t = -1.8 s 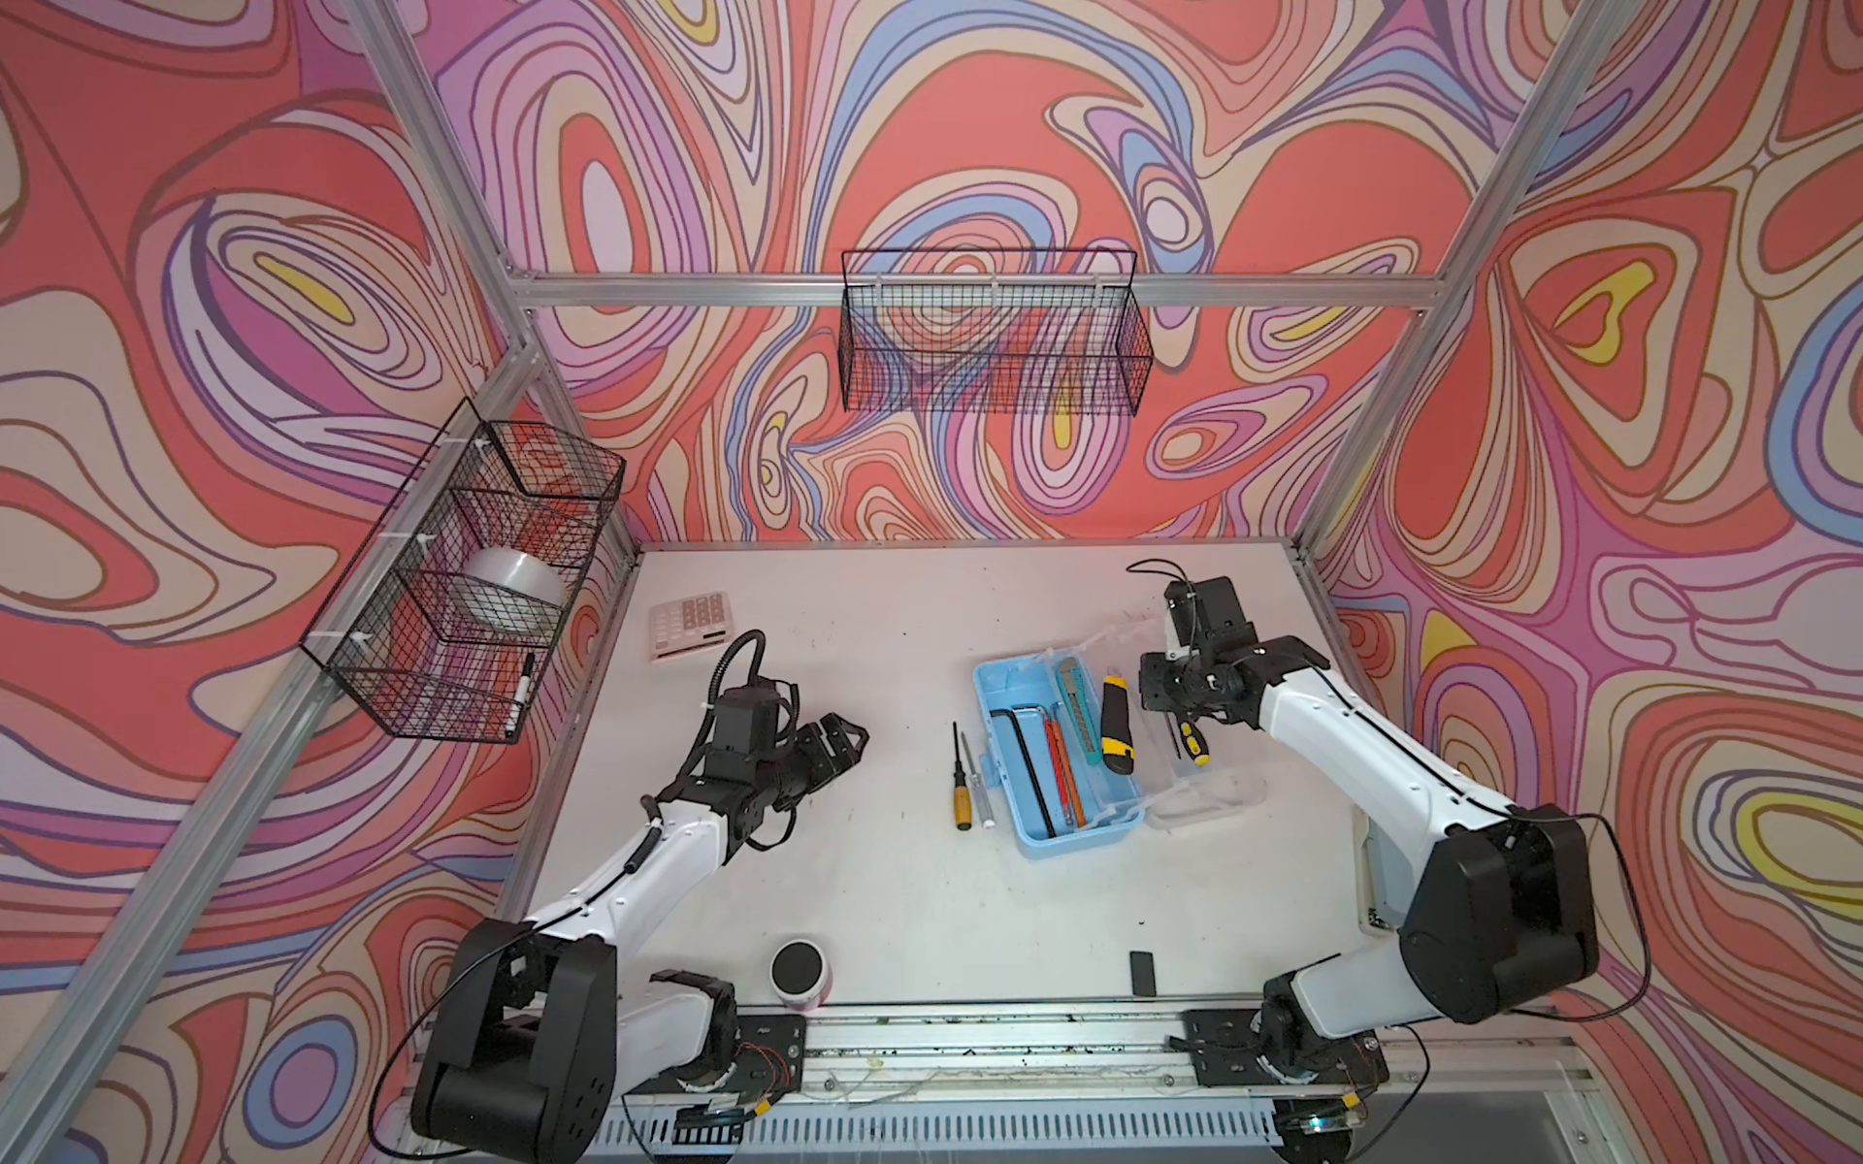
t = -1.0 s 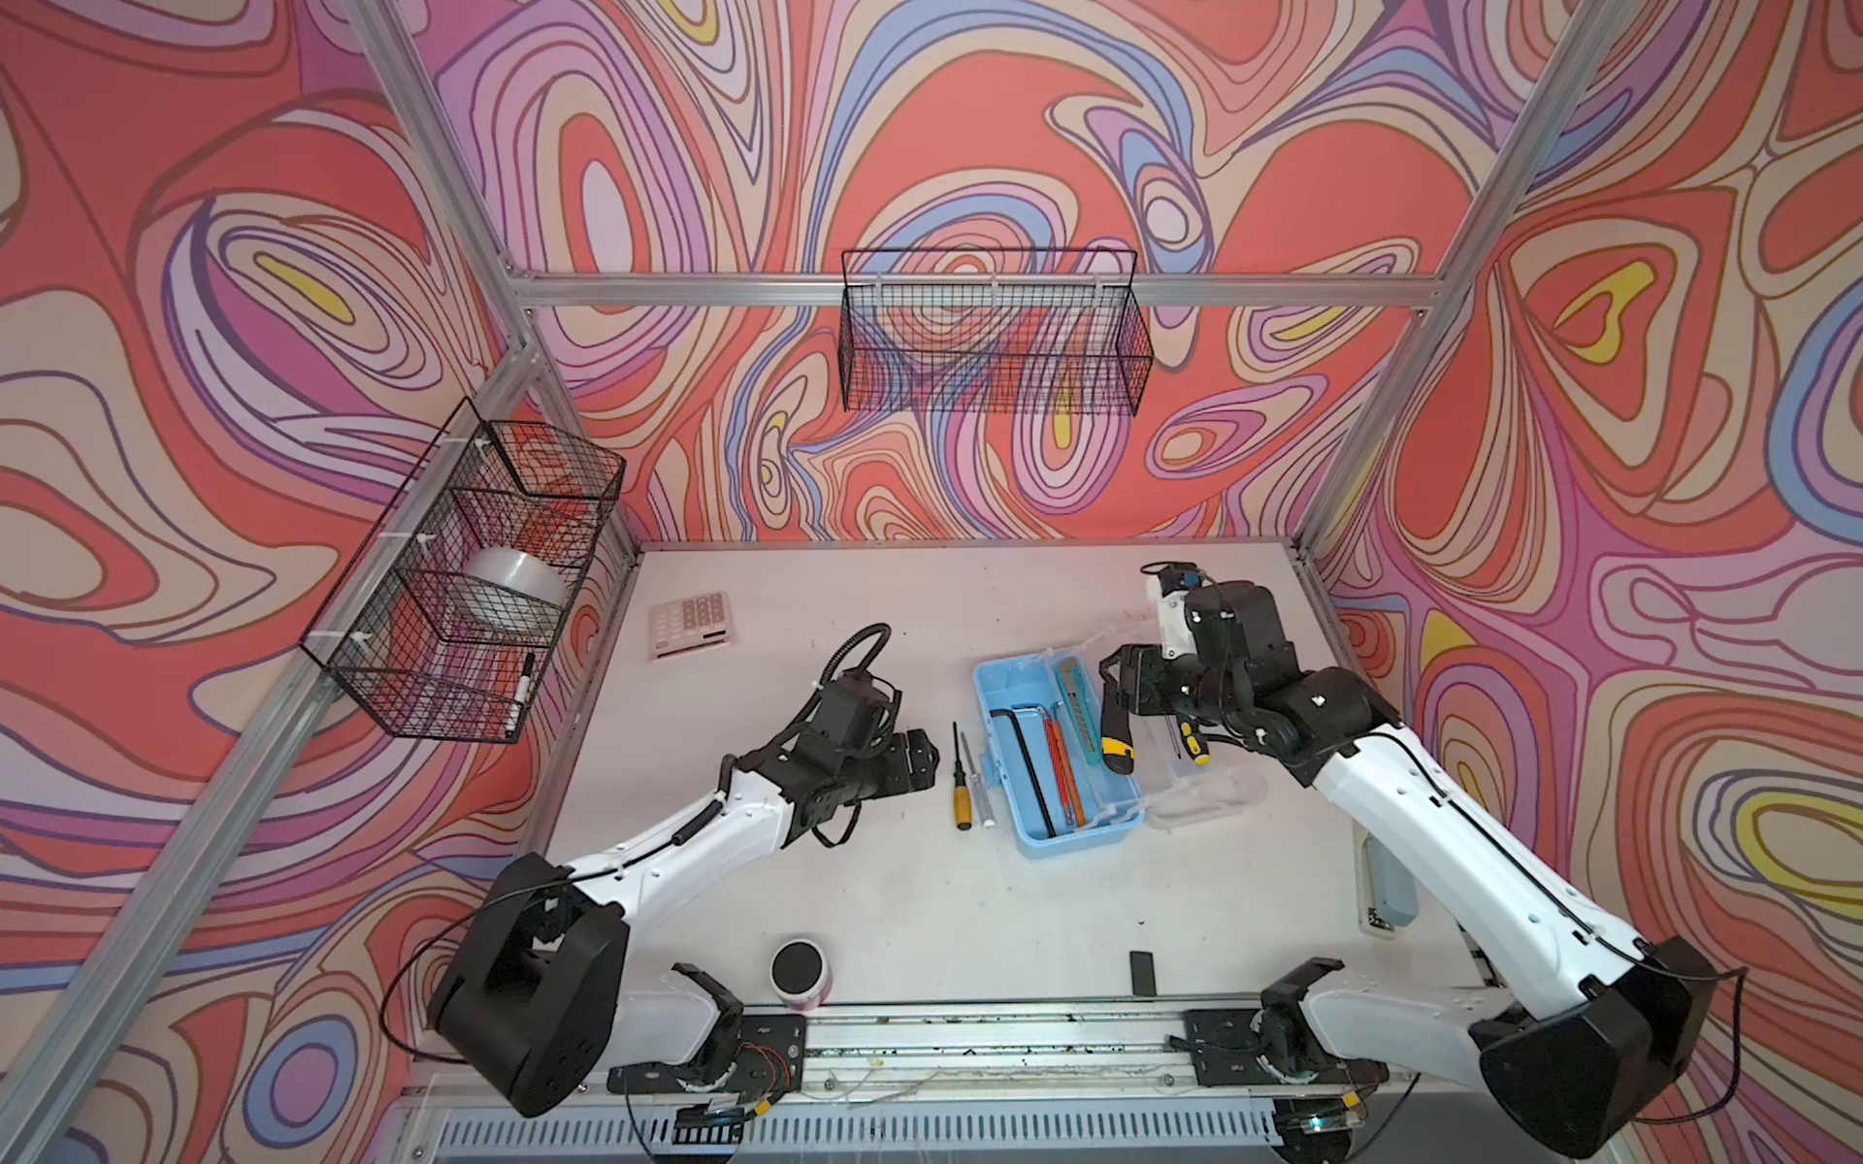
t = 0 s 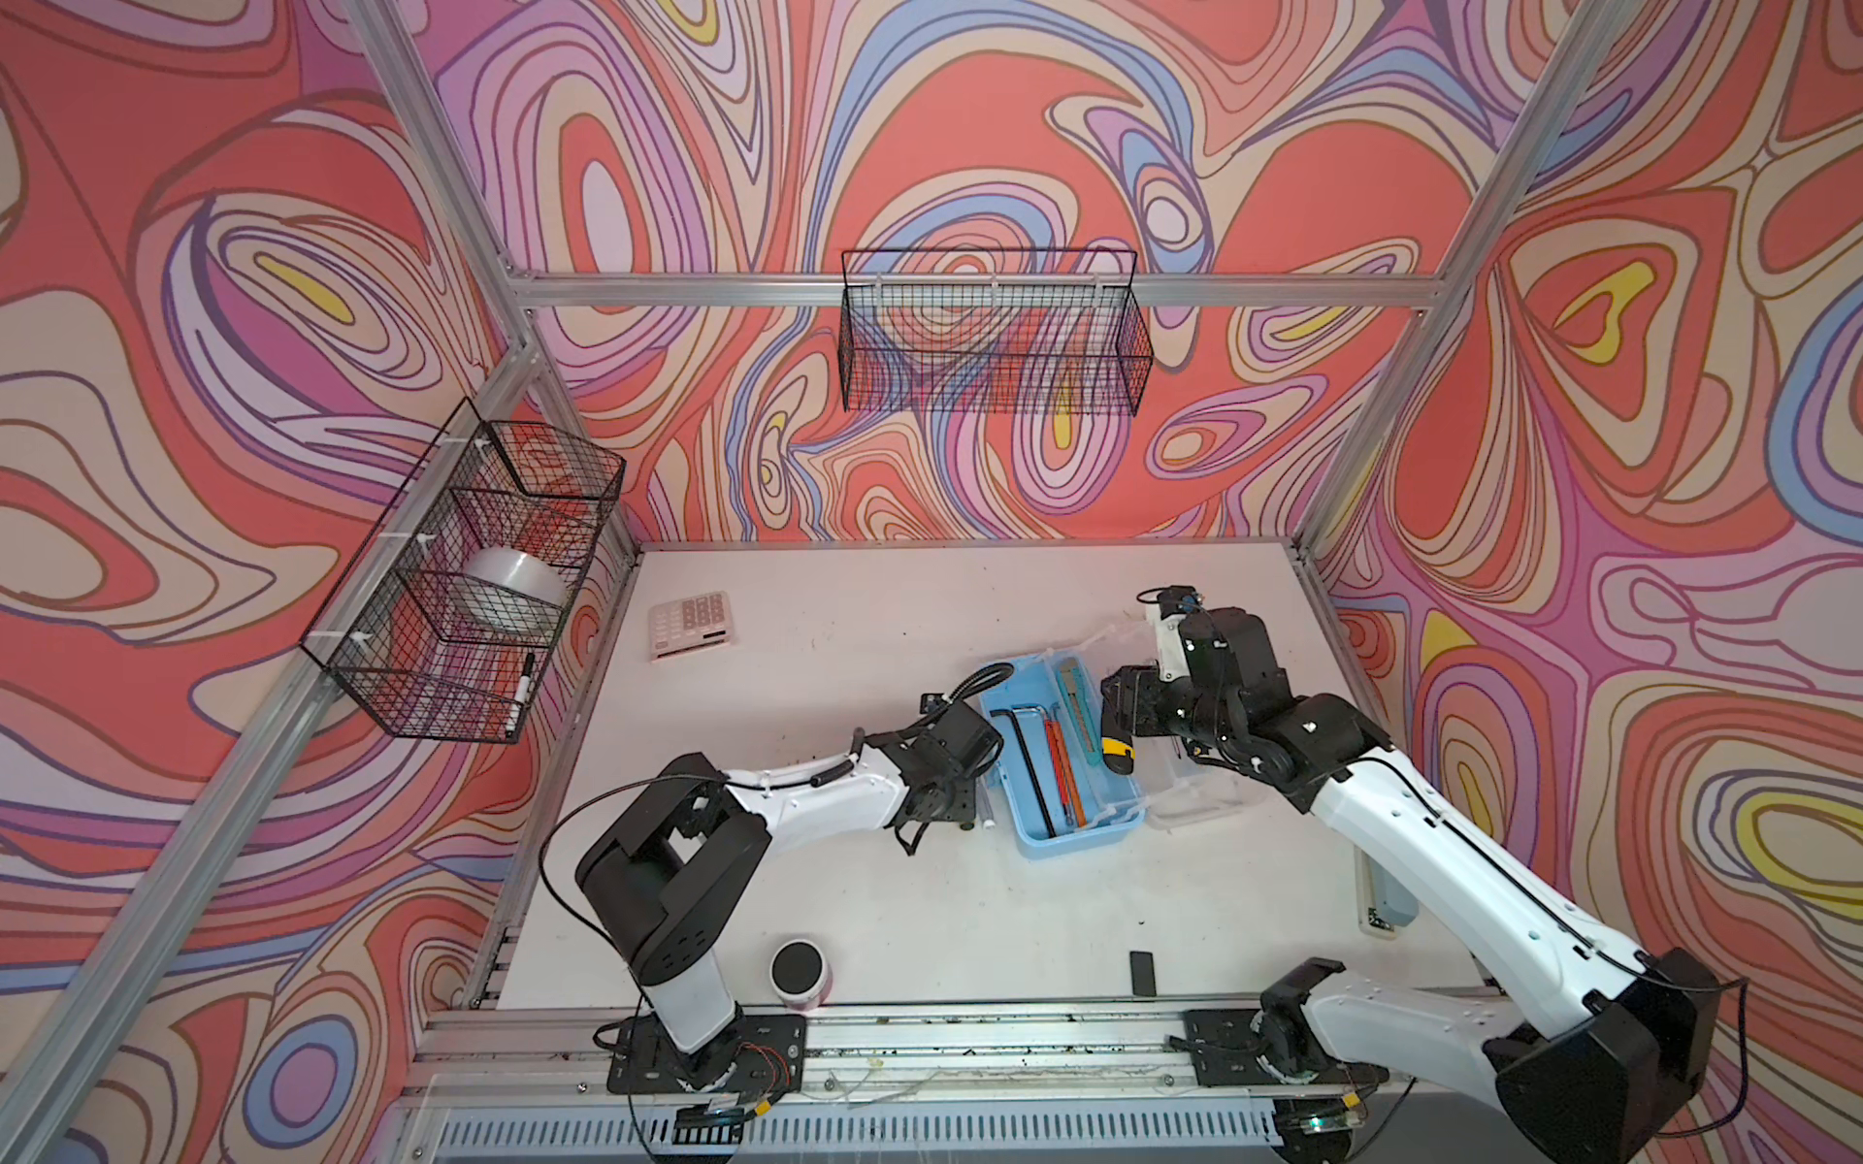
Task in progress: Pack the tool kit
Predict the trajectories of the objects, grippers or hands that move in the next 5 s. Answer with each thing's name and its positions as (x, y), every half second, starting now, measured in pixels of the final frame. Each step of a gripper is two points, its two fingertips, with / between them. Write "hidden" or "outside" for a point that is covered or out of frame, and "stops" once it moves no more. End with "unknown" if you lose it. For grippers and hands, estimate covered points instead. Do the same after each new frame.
orange-handled screwdriver: hidden hidden hidden hidden hidden hidden (1159, 658) (1180, 670) (1192, 675) (1211, 685) (1216, 689)
robot's left gripper: (925, 794)/(962, 794) (943, 791)/(974, 791) (944, 792)/(971, 792) (945, 795)/(961, 796) (940, 793)/(947, 794) (992, 720)/(1002, 718) (1150, 698)/(1158, 695) (1191, 699)/(1197, 695) (1203, 702)/(1210, 697) (1201, 703)/(1217, 689) (1121, 680)/(1158, 669)
robot's right gripper: (1103, 686)/(1142, 686) (1107, 688)/(1147, 687) (1107, 690)/(1147, 689) (1102, 695)/(1142, 693) (1109, 690)/(1149, 689) (1164, 658)/(1206, 666) (1199, 643)/(1242, 654) (1210, 639)/(1254, 649) (1215, 643)/(1261, 652) (1213, 642)/(1259, 651) (1183, 651)/(1225, 657)

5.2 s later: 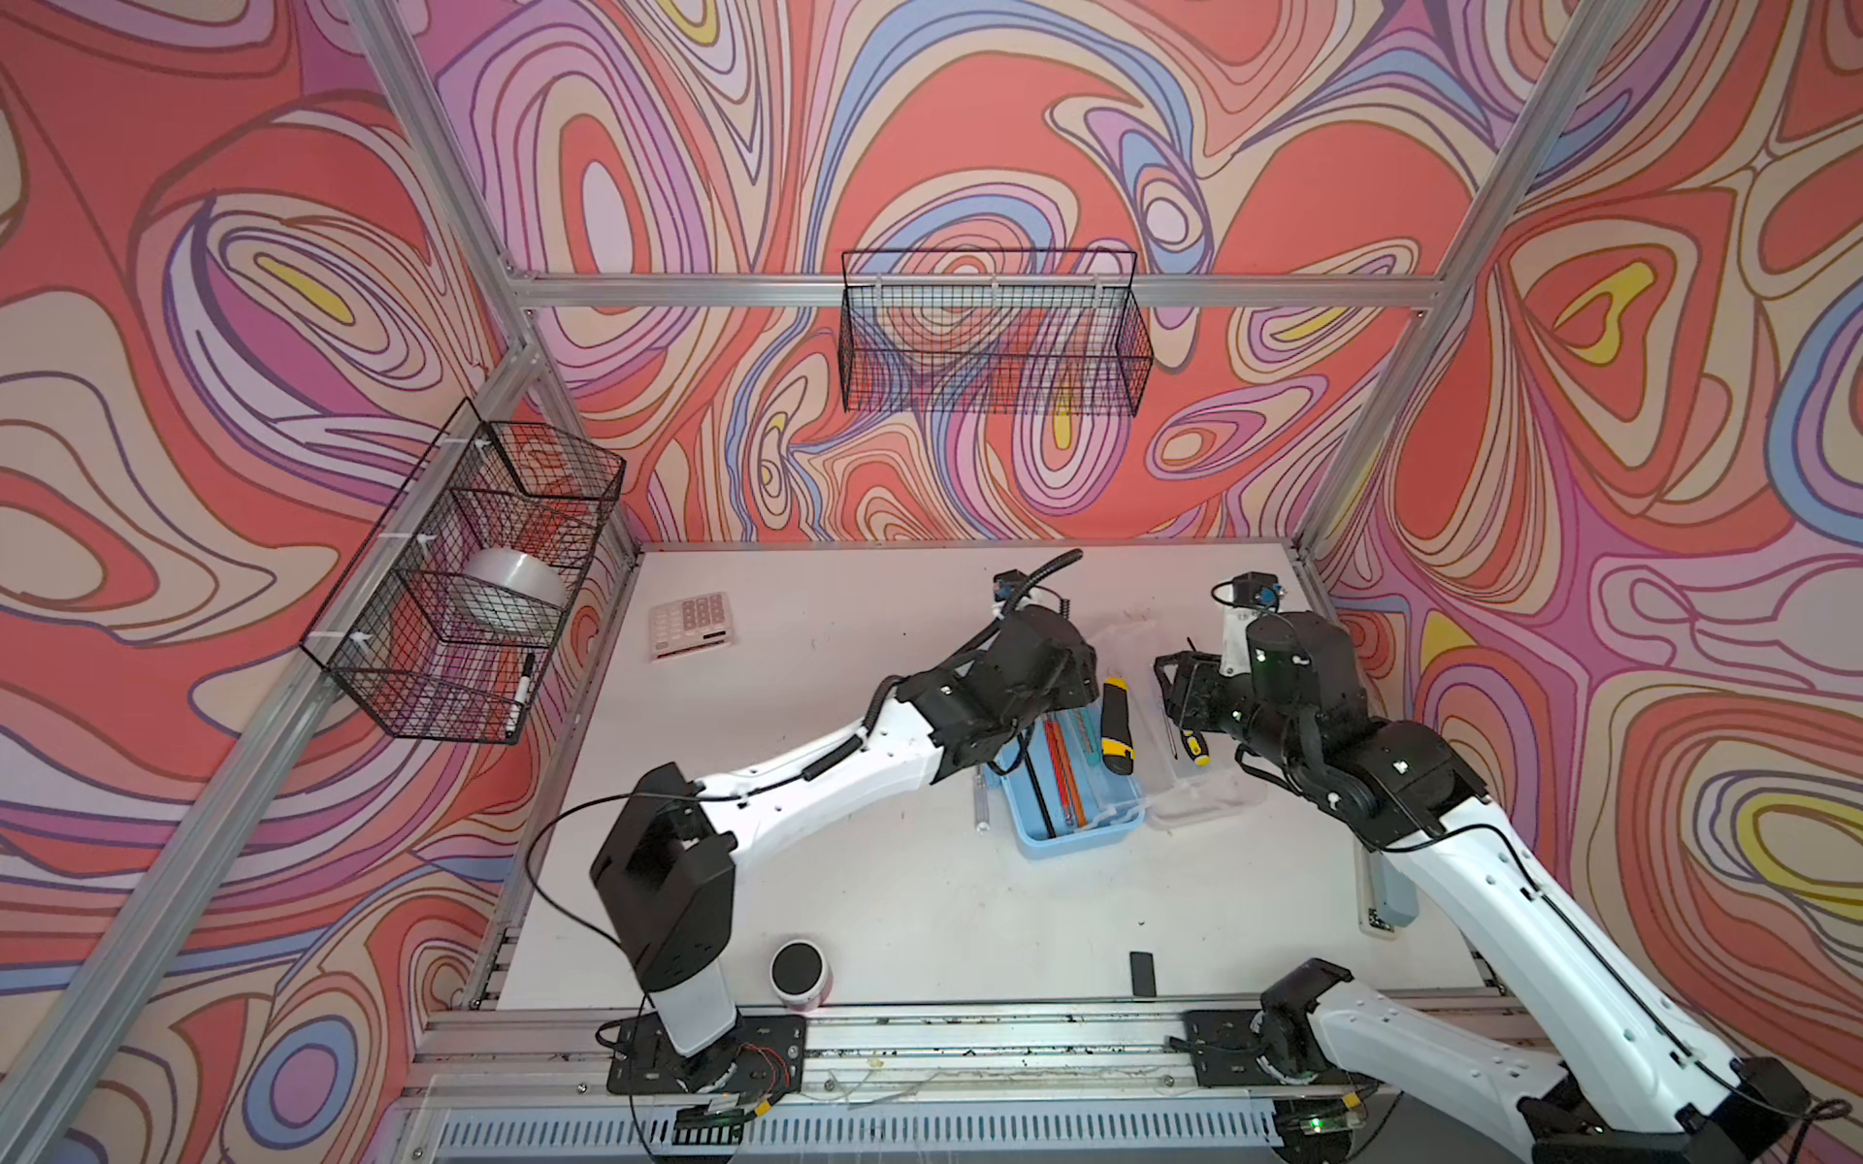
robot's left gripper: (1043, 664)/(1089, 655) (911, 758)/(961, 756) (928, 784)/(974, 783) (877, 809)/(919, 798) (818, 785)/(855, 765) (815, 800)/(851, 780) (816, 806)/(851, 785) (814, 806)/(848, 786) (813, 809)/(848, 788) (813, 811)/(847, 791) (816, 795)/(850, 776)
robot's right gripper: (1155, 663)/(1192, 667) (1099, 712)/(1137, 711) (1085, 737)/(1116, 736) (1016, 776)/(1045, 771) (950, 805)/(978, 803) (964, 810)/(989, 812) (975, 805)/(994, 808) (971, 804)/(990, 805) (971, 804)/(978, 805) (960, 810)/(968, 809) (951, 812)/(959, 811)

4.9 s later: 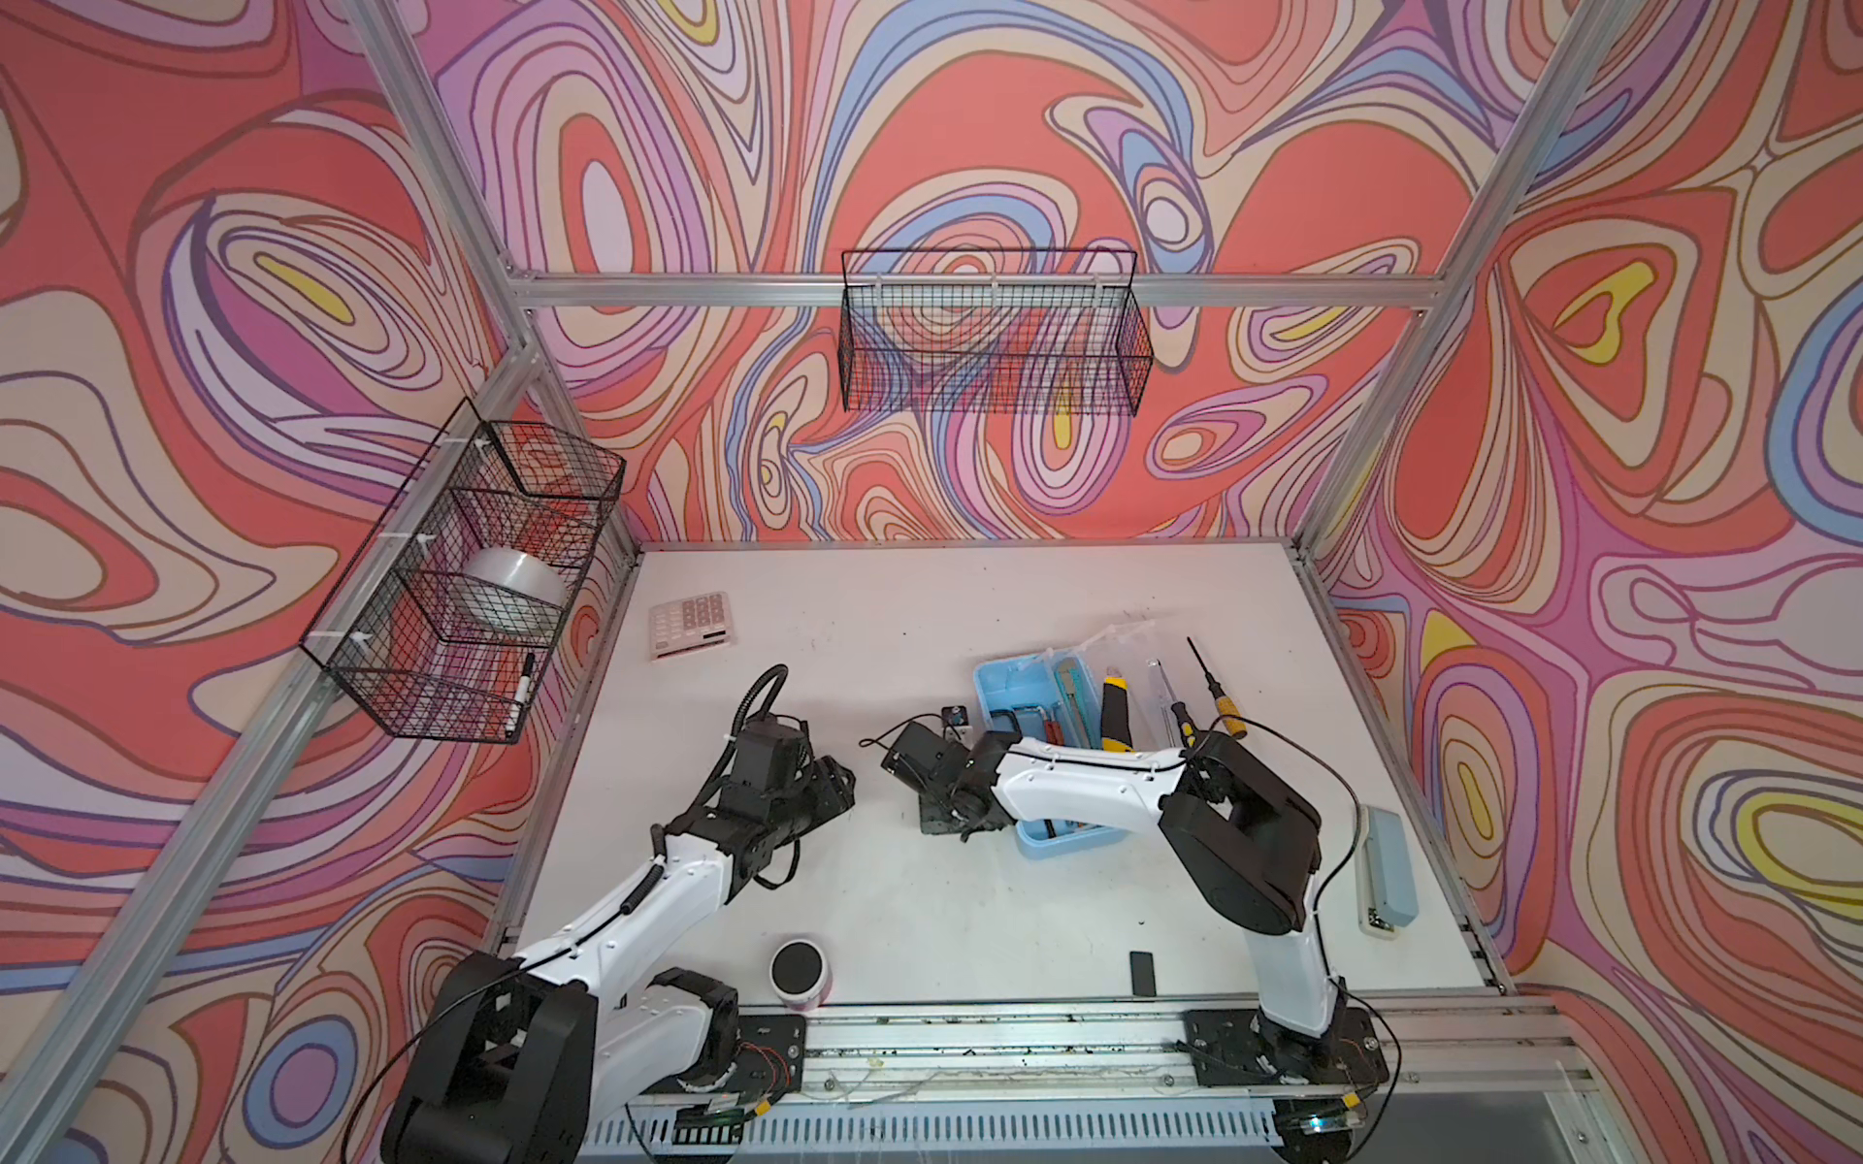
orange-handled screwdriver: (1217, 690) (1217, 690) hidden (1217, 690) (1217, 690) hidden hidden hidden hidden hidden (1176, 679)
clear-handled screwdriver: hidden hidden hidden hidden hidden hidden hidden (1161, 722) (1161, 722) (1153, 719) (1123, 707)
robot's left gripper: (816, 798)/(850, 778) (819, 782)/(852, 762) (822, 776)/(855, 757) (829, 780)/(861, 761) (831, 778)/(863, 759) (844, 759)/(879, 742) (888, 728)/(926, 716) (920, 706)/(960, 696) (956, 697)/(994, 692) (956, 692)/(985, 688) (911, 671)/(939, 666)
robot's right gripper: (951, 809)/(959, 809) (962, 805)/(969, 804) (1135, 696)/(1144, 696) (1209, 693)/(1218, 692) (1213, 710)/(1221, 709) (1215, 725)/(1224, 723) (1207, 712)/(1225, 710) (1203, 700)/(1217, 699) (1188, 693)/(1202, 693) (1184, 686)/(1199, 687) (1223, 714)/(1236, 720)

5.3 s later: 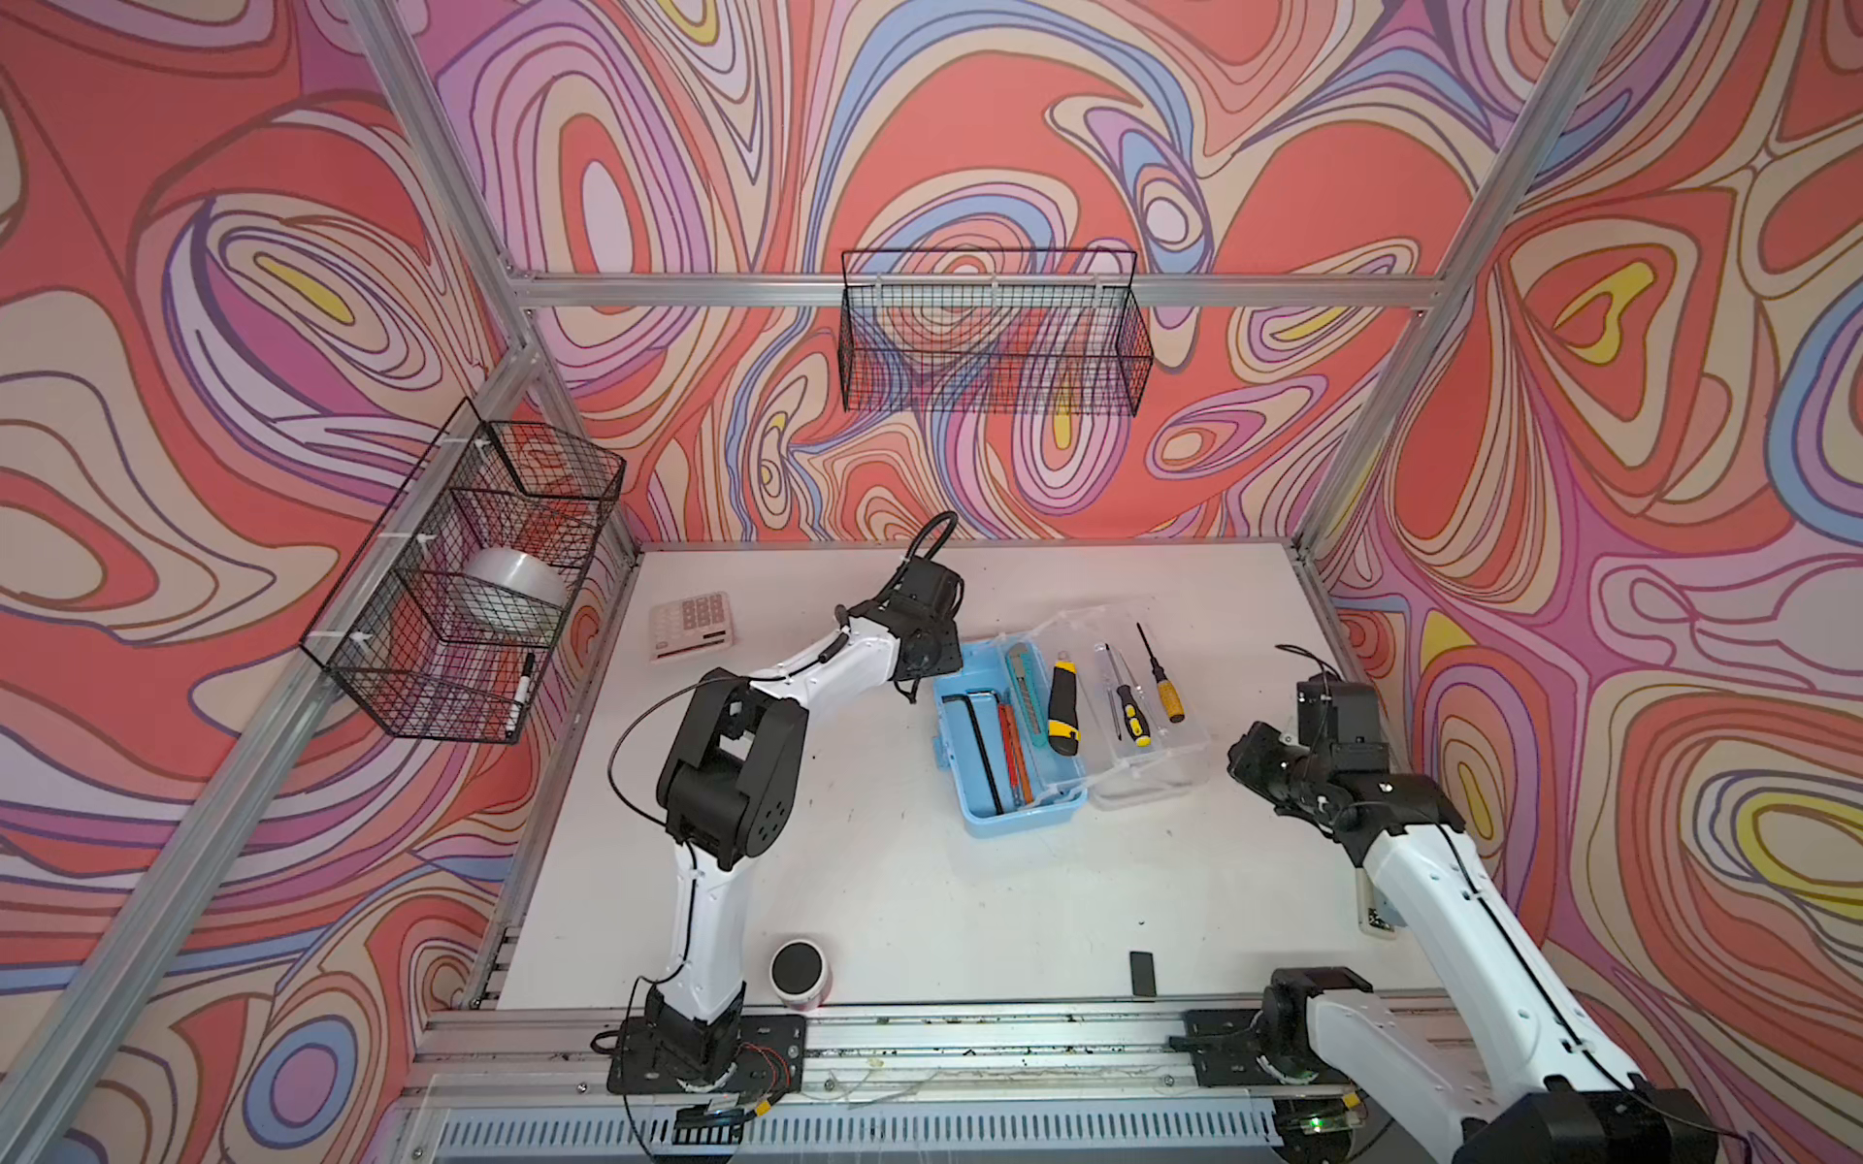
orange-handled screwdriver: (1161, 675) (1169, 679) (1174, 681) (1175, 679) (1167, 669) (1092, 664) hidden hidden hidden hidden hidden
clear-handled screwdriver: (1109, 701) (1113, 704) (1115, 704) (1117, 702) (1109, 690) (1043, 687) hidden hidden hidden hidden hidden
robot's left gripper: (922, 658)/(948, 653) (938, 652)/(958, 647) (944, 651)/(957, 647) (948, 650)/(950, 650) (951, 650)/(953, 649) (943, 644)/(945, 644) (962, 656)/(964, 655) (921, 637)/(968, 625) (897, 736)/(954, 736) (913, 754)/(968, 763) (922, 757)/(976, 767)
robot's right gripper: (1232, 752)/(1250, 763) (1201, 778)/(1215, 789) (1194, 777)/(1203, 784) (1197, 776)/(1201, 779) (1209, 757)/(1211, 759) (1149, 696)/(1152, 696) (1063, 698)/(1071, 699) (1051, 701)/(1060, 703) (1042, 723)/(1064, 726) stops

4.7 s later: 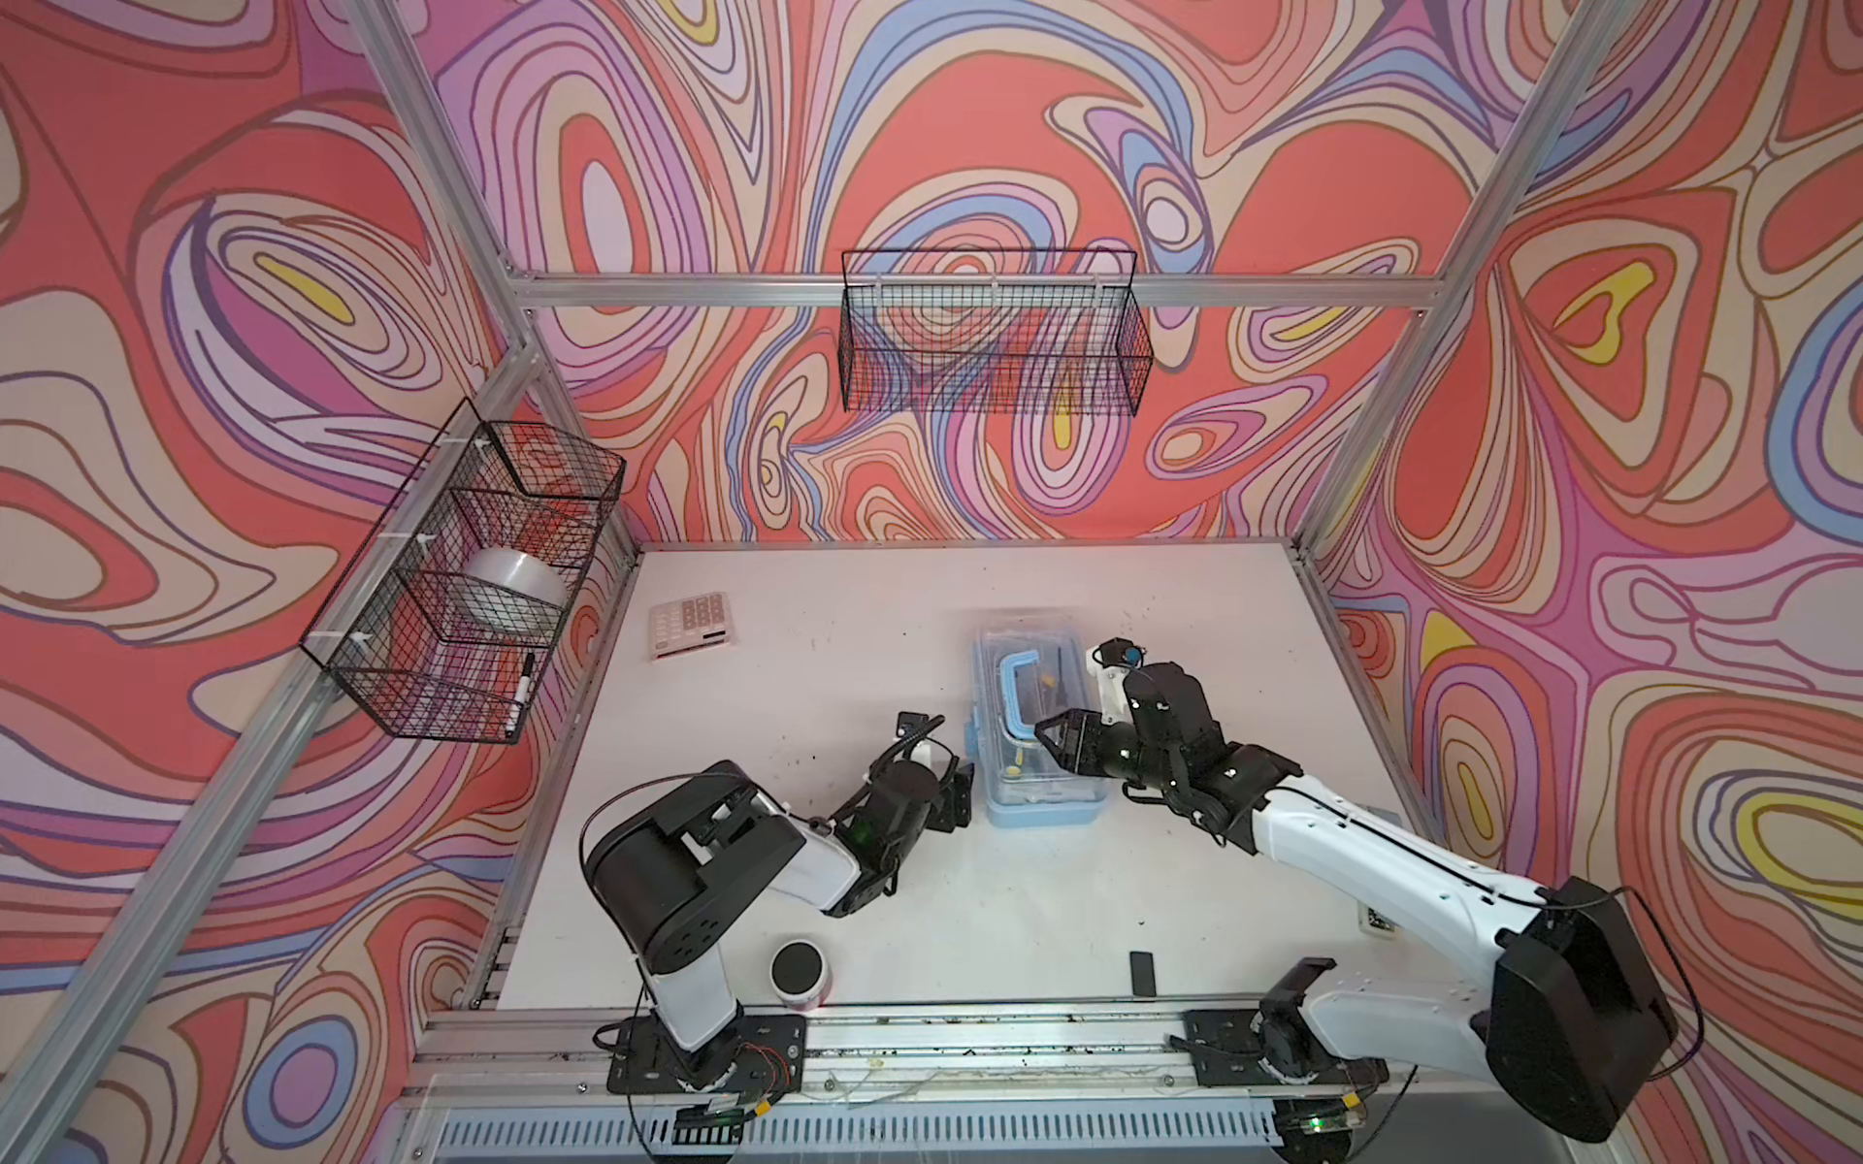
robot's left gripper: (917, 759)/(971, 768) (929, 745)/(982, 755) (933, 743)/(985, 752) (919, 731)/(972, 738) (904, 716)/(957, 718) (922, 715)/(970, 713) (942, 711)/(976, 707) (951, 711)/(977, 703) (976, 718)/(986, 711) (965, 718)/(979, 712) (952, 737)/(972, 729)
robot's right gripper: (1036, 728)/(1058, 731) (1036, 727)/(1056, 730) (1032, 724)/(1052, 727) (1031, 723)/(1051, 725) (1026, 721)/(1045, 723) (1018, 719)/(1036, 722) stops

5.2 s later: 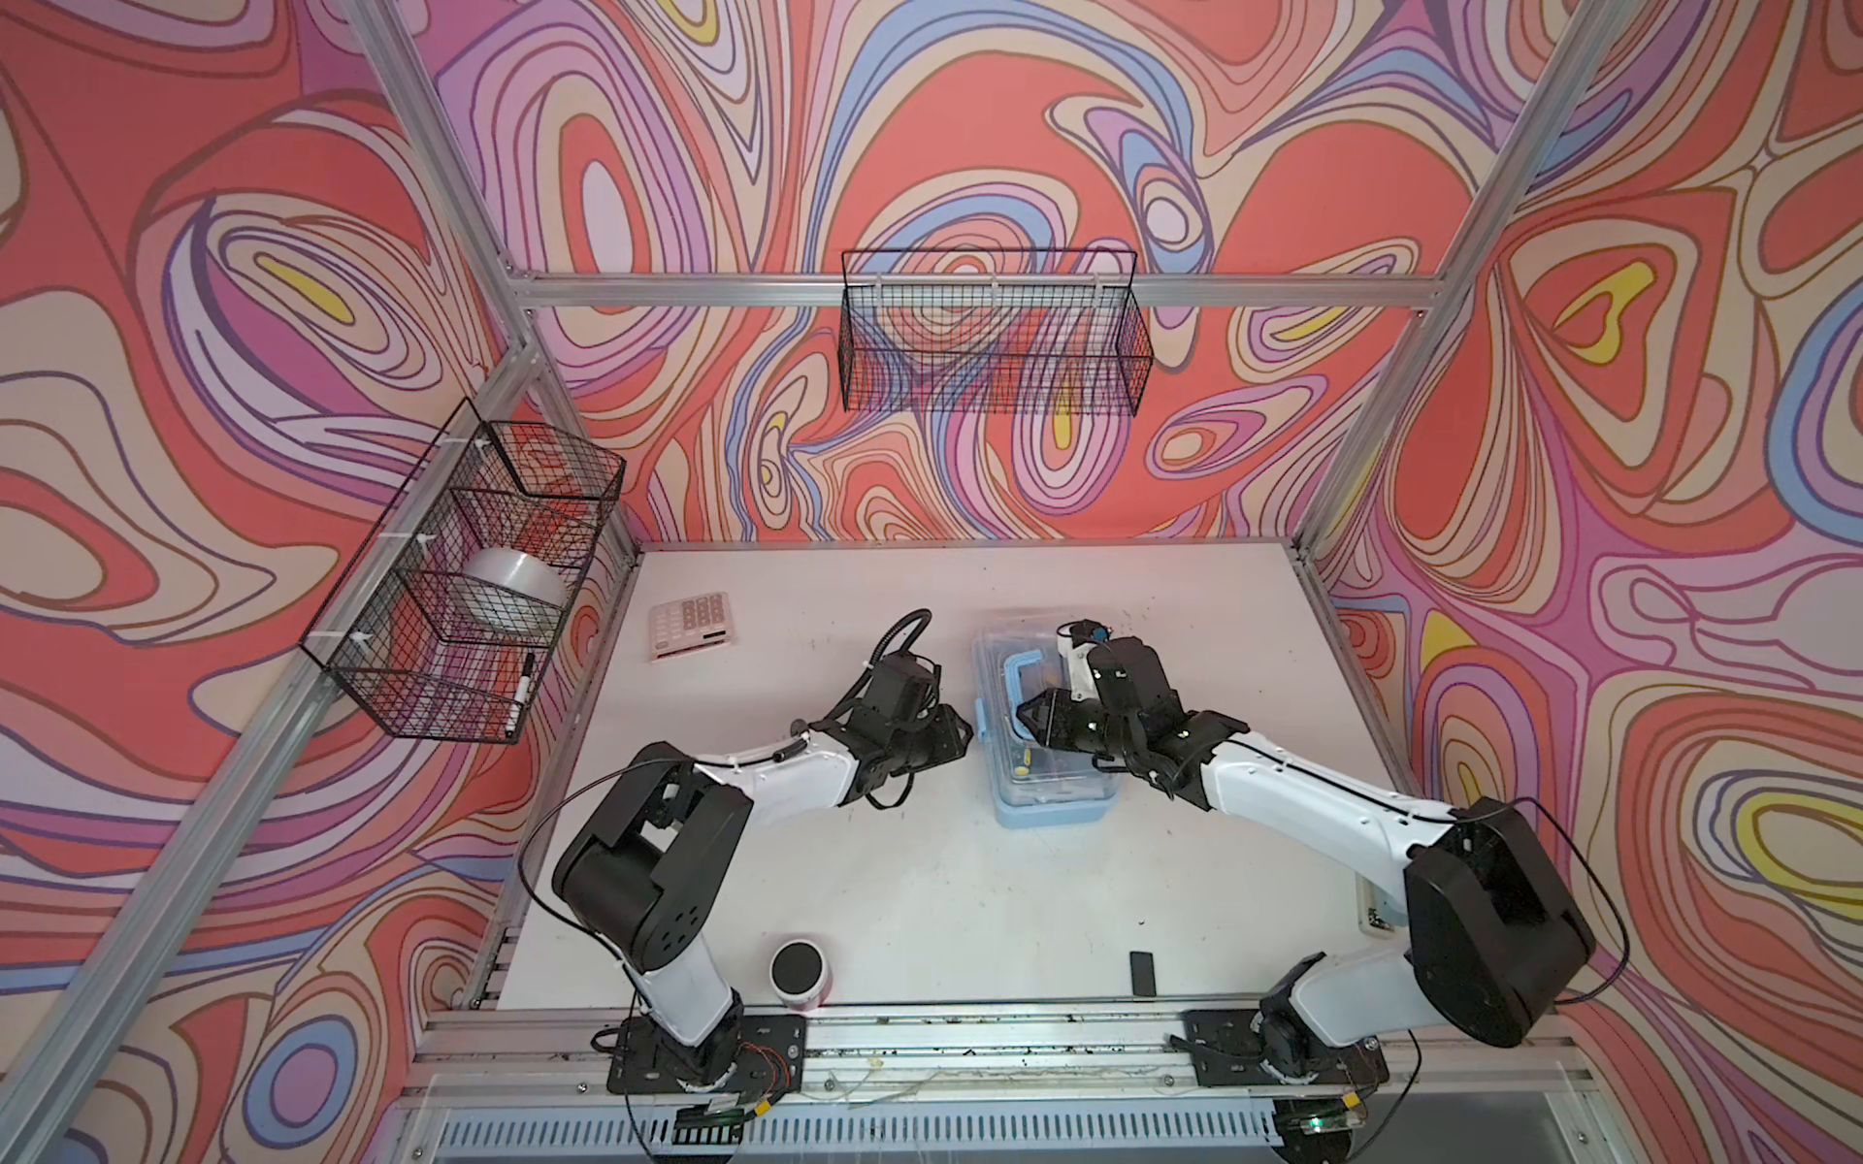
robot's left gripper: (948, 739)/(971, 732) (953, 712)/(981, 704) (960, 715)/(987, 709) (946, 733)/(965, 728) (959, 732)/(973, 728) (962, 727)/(968, 725) (955, 725)/(961, 723) (953, 712)/(964, 709) (961, 708)/(972, 704) stops

